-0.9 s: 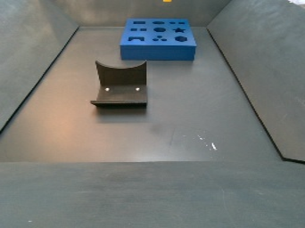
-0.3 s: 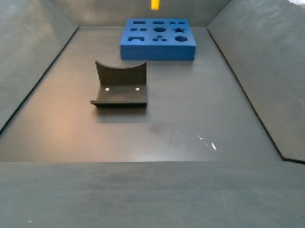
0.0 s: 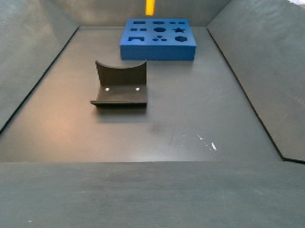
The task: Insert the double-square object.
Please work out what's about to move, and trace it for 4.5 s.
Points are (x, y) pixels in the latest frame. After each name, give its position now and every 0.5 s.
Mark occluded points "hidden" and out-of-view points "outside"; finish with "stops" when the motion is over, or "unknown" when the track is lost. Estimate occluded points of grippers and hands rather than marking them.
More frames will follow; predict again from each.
yellow double-square peg: (150, 8) (144, 9) (145, 10) (146, 11) (146, 11) (142, 11) (140, 12) (139, 13) (138, 14) (138, 16)

